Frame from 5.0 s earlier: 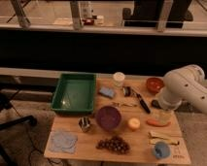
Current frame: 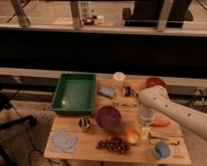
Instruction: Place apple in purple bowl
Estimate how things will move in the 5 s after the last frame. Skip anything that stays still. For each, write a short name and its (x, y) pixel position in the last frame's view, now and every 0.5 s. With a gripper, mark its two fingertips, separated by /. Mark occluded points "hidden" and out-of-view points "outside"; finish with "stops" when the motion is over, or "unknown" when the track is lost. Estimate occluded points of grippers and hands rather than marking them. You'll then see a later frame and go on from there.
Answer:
red-yellow apple: (132, 136) (132, 136) (131, 134) (131, 132) (131, 131) (131, 131) (130, 131) (130, 132) stops
robot's right gripper: (143, 139)/(136, 119) (143, 143)/(136, 122) (142, 144)/(135, 124) (143, 141)/(135, 120) (139, 141)/(131, 119) (138, 139)/(130, 118) (135, 140)/(128, 119) (133, 141)/(125, 121) (134, 144)/(126, 123) (134, 146)/(126, 125) (135, 148)/(127, 127)

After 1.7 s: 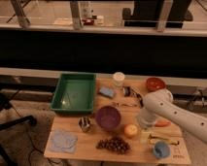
red-yellow apple: (131, 130) (131, 131) (130, 131) (130, 132) (130, 132) (130, 132) (129, 133) (130, 132) (131, 130) (132, 129) (134, 127)
robot's right gripper: (141, 141)/(134, 119) (139, 140)/(131, 119) (137, 140)/(130, 118) (134, 140)/(127, 120) (133, 142)/(125, 122) (133, 144)/(125, 124) (134, 146)/(126, 126) (135, 149)/(127, 128) (135, 149)/(129, 135) (132, 143)/(132, 140) (134, 139)/(133, 137)

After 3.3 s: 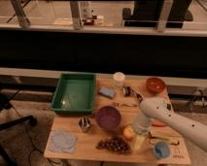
red-yellow apple: (129, 133) (130, 131) (132, 129) (133, 128) (135, 126) (136, 124) (137, 123) (139, 121) (140, 120) (142, 118) (143, 116)
robot's right gripper: (135, 148)/(127, 127) (135, 150)/(128, 131) (133, 144)/(131, 139) (133, 142)/(132, 140) (137, 134)/(136, 132) (137, 129)/(137, 128) (139, 122)/(139, 120) (141, 118)/(140, 117) (141, 118)/(141, 117) stops

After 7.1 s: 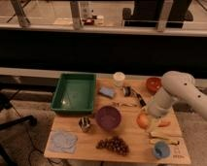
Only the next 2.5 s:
red-yellow apple: (143, 121) (143, 121) (140, 120) (130, 119) (116, 118) (111, 115)
robot's right gripper: (143, 124)/(143, 122) (144, 124)/(143, 123) (142, 124)/(142, 122) (129, 122)/(128, 121) (116, 121)/(115, 119) (110, 118)/(109, 117)

